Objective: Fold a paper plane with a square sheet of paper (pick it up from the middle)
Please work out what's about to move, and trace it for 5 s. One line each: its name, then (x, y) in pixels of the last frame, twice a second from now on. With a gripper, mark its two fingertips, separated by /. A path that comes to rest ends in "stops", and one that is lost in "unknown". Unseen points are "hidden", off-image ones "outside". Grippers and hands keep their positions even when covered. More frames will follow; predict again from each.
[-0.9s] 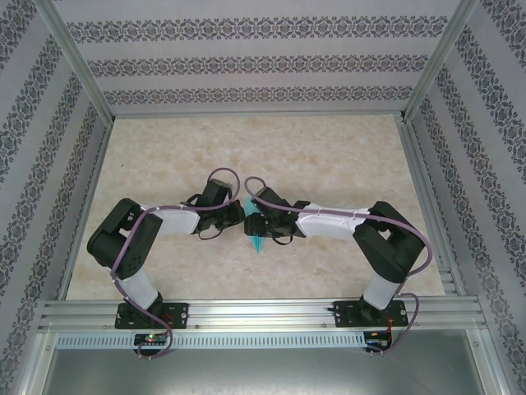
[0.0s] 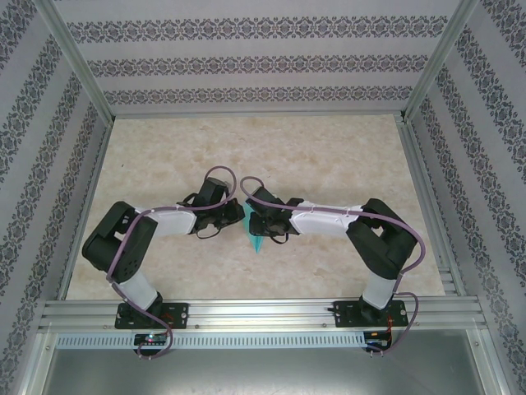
teal paper plane: (254, 224) (254, 223) (256, 223) (265, 221) (266, 221) (269, 189) (271, 170) stops
robot's left gripper: (242, 215)/(243, 214) (220, 209)/(228, 204) (194, 219)/(213, 207) (187, 220)/(211, 207) (187, 220)/(211, 207) (186, 220)/(211, 208) (187, 222)/(212, 210) (187, 223)/(212, 212) (173, 200)/(201, 189) (130, 197)/(160, 186) (130, 195)/(160, 188)
robot's right gripper: (254, 229)/(260, 229) (254, 229)/(258, 229) (254, 229)/(258, 229) (264, 225)/(266, 225) (265, 227)/(269, 226) (267, 208)/(269, 208) (271, 176)/(272, 176) (270, 179)/(275, 179) (275, 150)/(299, 152) (362, 174)/(391, 185) (360, 177)/(389, 184)

